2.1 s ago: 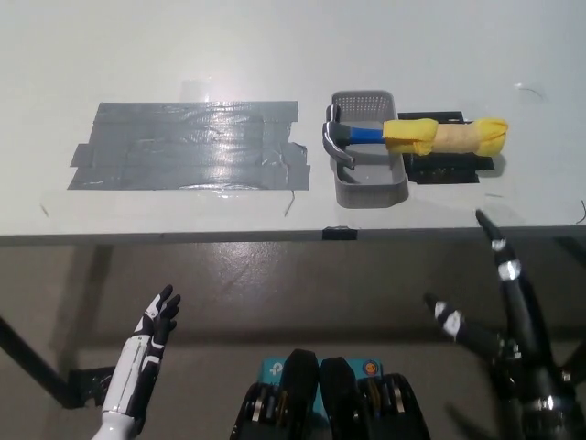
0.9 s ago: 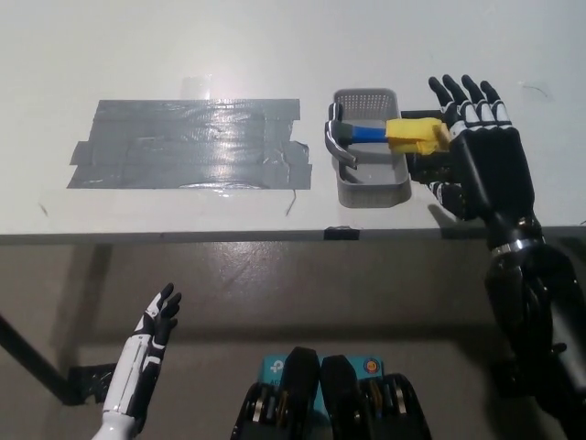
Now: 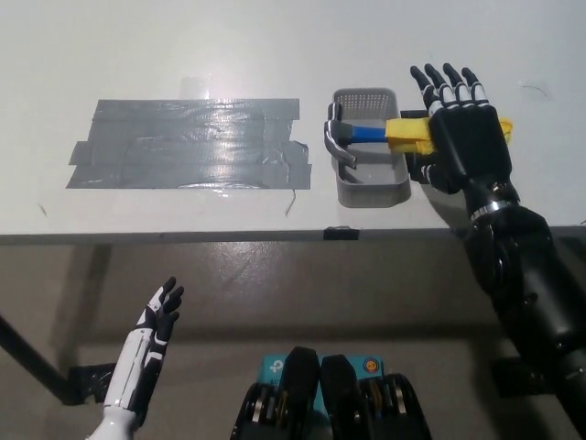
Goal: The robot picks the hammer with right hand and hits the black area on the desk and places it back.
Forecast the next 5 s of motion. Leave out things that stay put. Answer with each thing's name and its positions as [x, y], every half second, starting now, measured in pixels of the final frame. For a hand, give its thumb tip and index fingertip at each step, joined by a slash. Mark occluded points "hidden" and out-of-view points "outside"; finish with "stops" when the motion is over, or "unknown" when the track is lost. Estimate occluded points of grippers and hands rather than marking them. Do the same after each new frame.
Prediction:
claw hammer with yellow-wrapped blue handle: [420, 137] [420, 137] [420, 137] [423, 133] [431, 114] [470, 101] [511, 126] [524, 145] [521, 125] [524, 57] [526, 74]
right black robot hand: [423, 161]/[413, 68] [421, 159]/[407, 72] [430, 155]/[414, 73] [441, 145]/[428, 109] [448, 134]/[436, 77] [471, 137]/[472, 67] [515, 159]/[516, 95] [535, 179]/[538, 131] [534, 163]/[534, 117] [544, 96]/[536, 66] [552, 111]/[543, 60]

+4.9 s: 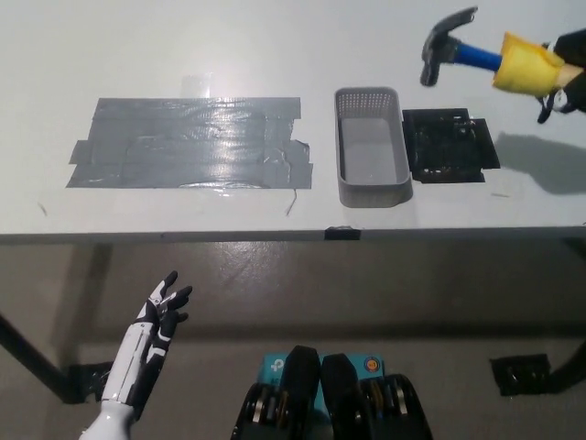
claw hammer with yellow-wrapped blue handle: [526, 67] [530, 102] [535, 111] [550, 55] [570, 3] [537, 139] [529, 148] [500, 140] [504, 130] [485, 143] [481, 142]
right black robot hand: [552, 104]/[542, 51] [554, 138]/[545, 93] [557, 145]/[549, 102] [580, 99]/[568, 56] [584, 26]/[584, 3] [556, 171]/[555, 122] [556, 176]/[544, 131] [500, 172]/[508, 124] [490, 153]/[517, 117] [467, 157]/[478, 92] [478, 111]/[537, 34]

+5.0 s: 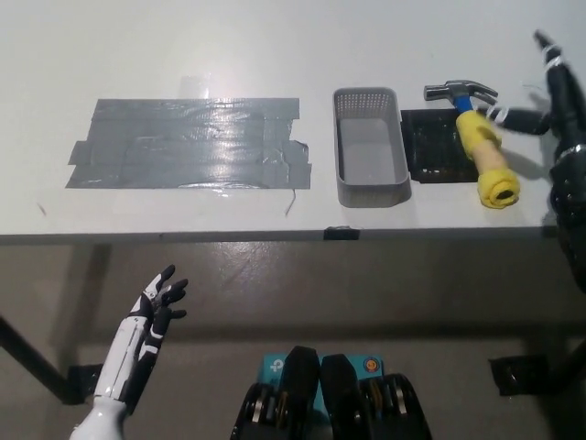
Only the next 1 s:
left white robot hand: [166, 308]/[173, 267] [167, 305]/[170, 263] [174, 282]/[178, 240]
right black robot hand: [478, 111]/[537, 34] [532, 16]/[584, 0] [444, 204]/[525, 128]

